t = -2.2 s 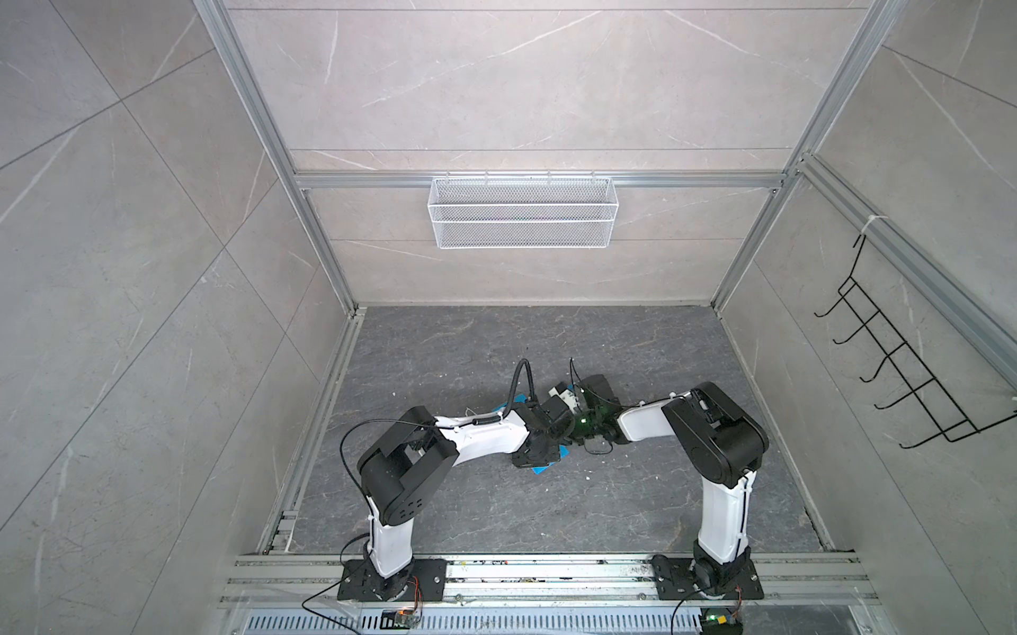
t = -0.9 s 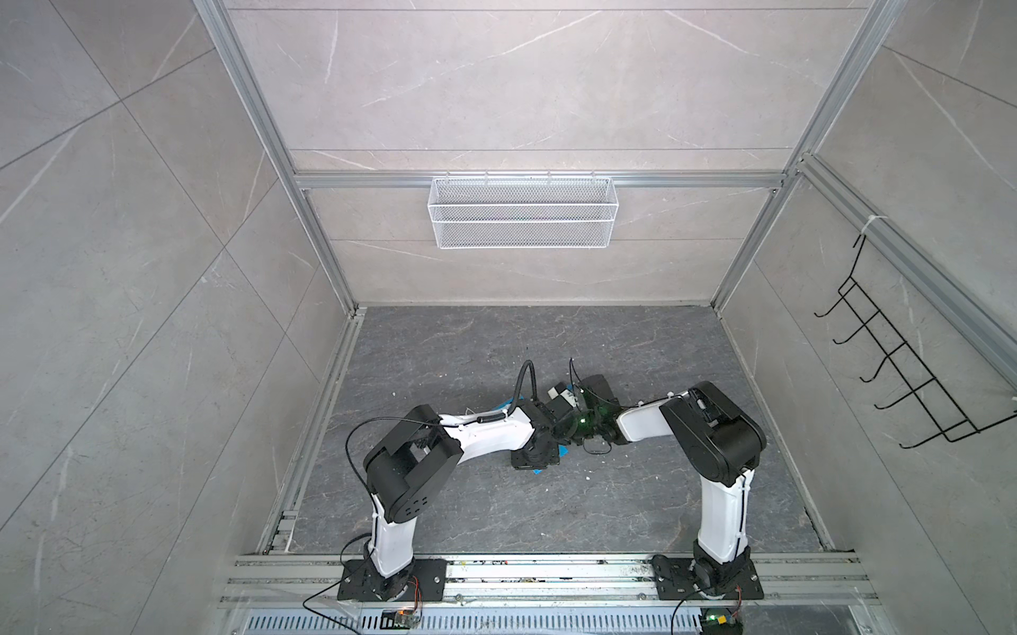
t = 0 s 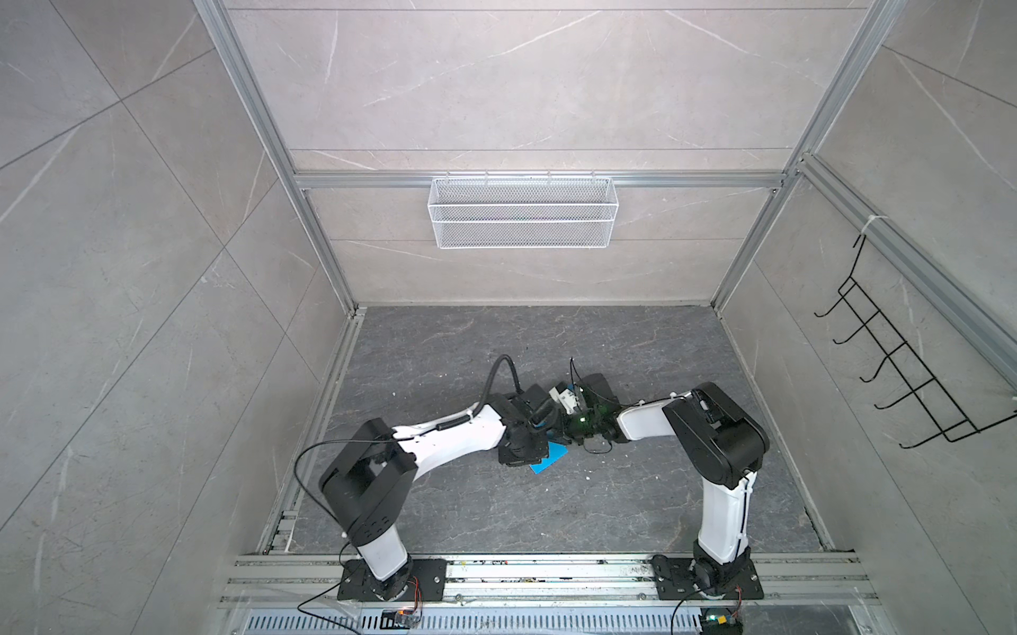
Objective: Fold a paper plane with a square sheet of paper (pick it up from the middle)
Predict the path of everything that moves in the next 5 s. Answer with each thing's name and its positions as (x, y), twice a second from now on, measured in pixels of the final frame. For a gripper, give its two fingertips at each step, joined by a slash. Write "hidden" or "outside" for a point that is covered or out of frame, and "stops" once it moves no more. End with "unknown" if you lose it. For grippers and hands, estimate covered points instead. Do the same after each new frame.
blue sheet of paper: (532, 433) (531, 432) (531, 432) (527, 434) (526, 435) (524, 433) (523, 433) (523, 433) (524, 427) (526, 406) (528, 383)
robot's left gripper: (530, 457)/(538, 456) (515, 440)/(530, 433) (523, 438)/(529, 435) (521, 442)/(524, 441) (518, 445)/(520, 443) (516, 444)/(520, 442) (510, 441)/(514, 440) (508, 443)/(511, 442) (502, 443)/(507, 441) (501, 422)/(525, 408) (527, 401)/(538, 394)
robot's right gripper: (537, 435)/(537, 435) (541, 421)/(551, 425) (540, 432)/(550, 436) (536, 435)/(543, 439) (531, 440)/(536, 442) (531, 437)/(537, 440) (532, 433)/(539, 436) (525, 438)/(532, 441) (526, 439)/(526, 439) (534, 391)/(534, 391) (531, 379)/(531, 379)

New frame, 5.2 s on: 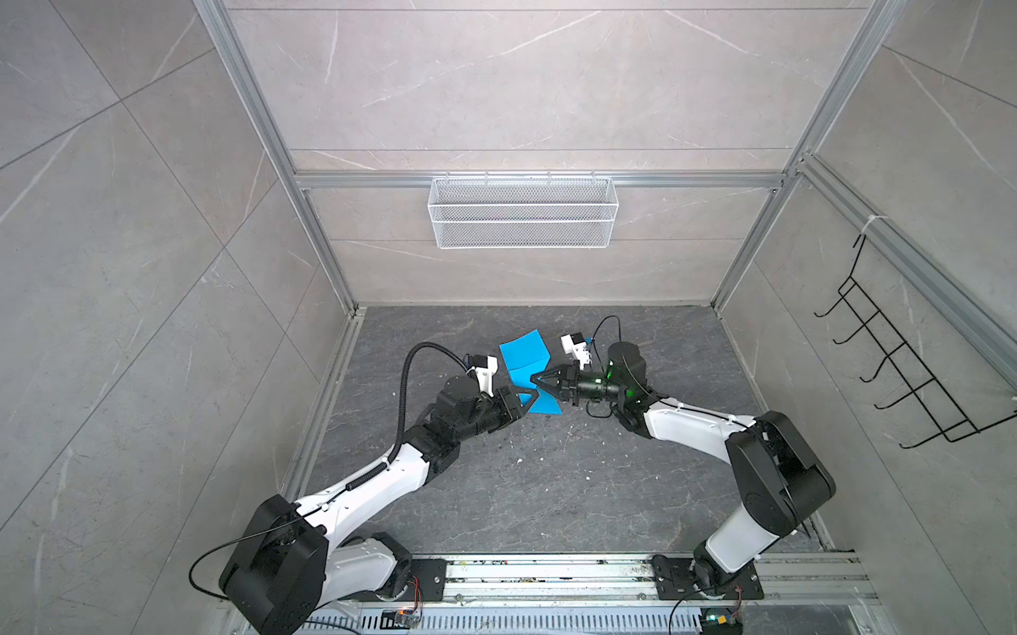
blue sheet of paper: (529, 373) (529, 373) (527, 371) (526, 370) hidden (499, 402) (504, 405) (504, 405) (511, 415) (520, 426) (528, 431)
robot's left gripper: (529, 399)/(537, 394) (530, 397)/(536, 393) (529, 397)/(532, 394) (521, 406)/(521, 406) (473, 409)/(474, 409) (503, 421)/(520, 423) (478, 419)/(509, 408) (464, 438)/(491, 417) (462, 435)/(488, 412) (476, 448)/(500, 426) (496, 451)/(516, 434)
robot's right gripper: (531, 378)/(531, 379) (531, 377)/(531, 378) (531, 379)/(532, 379) (548, 375)/(556, 382) (570, 381)/(594, 387) (585, 391)/(612, 398) (546, 416)/(569, 420) (497, 410)/(516, 412) (493, 417)/(511, 419) (525, 436)/(542, 439) (524, 426)/(539, 430)

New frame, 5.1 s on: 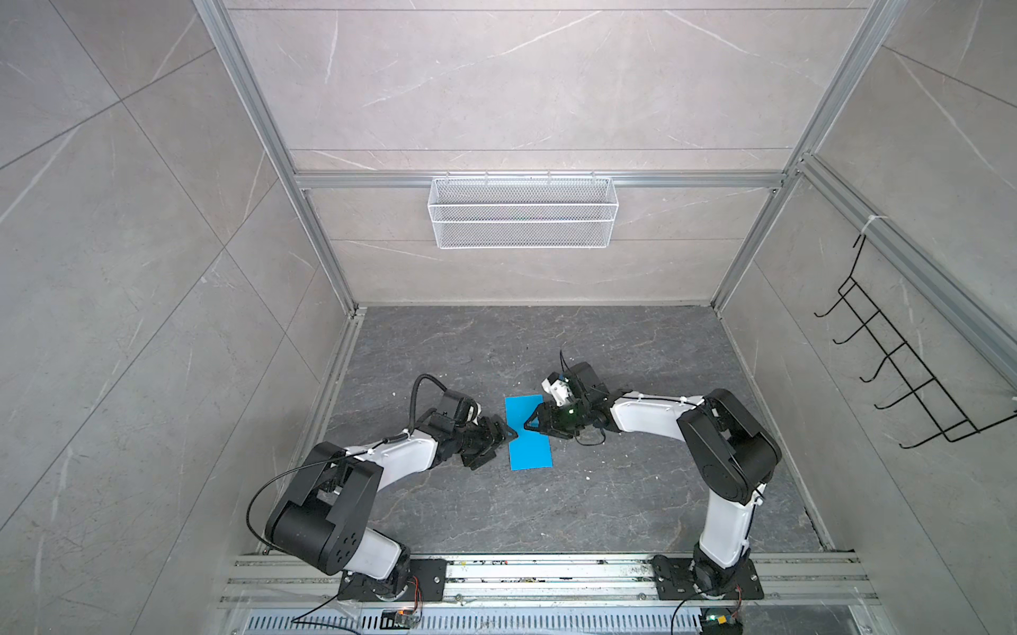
robot's left gripper: (498, 453)/(517, 435) (507, 451)/(522, 438) (511, 454)/(525, 442) (515, 460)/(527, 450) (517, 449)/(523, 442) (519, 437)/(519, 437) (518, 434)/(518, 433) (518, 432)/(518, 432) (517, 434)/(517, 434) (499, 427)/(504, 418) (495, 418)/(500, 411)
robot's right gripper: (525, 426)/(539, 430) (527, 426)/(540, 431) (527, 424)/(540, 430) (527, 424)/(540, 430) (528, 425)/(540, 430) (533, 427)/(544, 428) (527, 444)/(544, 433) (515, 466)/(529, 447) (520, 449)/(525, 443) (517, 452)/(518, 452) (511, 466)/(511, 465)

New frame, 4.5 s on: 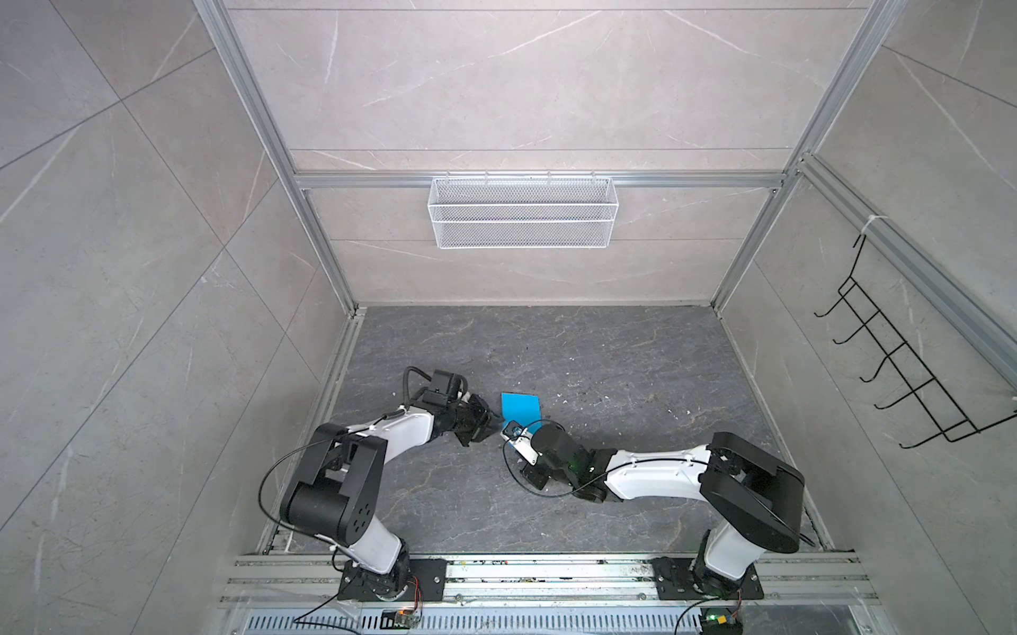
blue sheet of paper: (521, 429) (513, 438) (516, 444) stops
robot's right gripper: (517, 452)/(518, 452) (511, 466)/(511, 465) (508, 474)/(509, 473) (514, 465)/(514, 464) stops

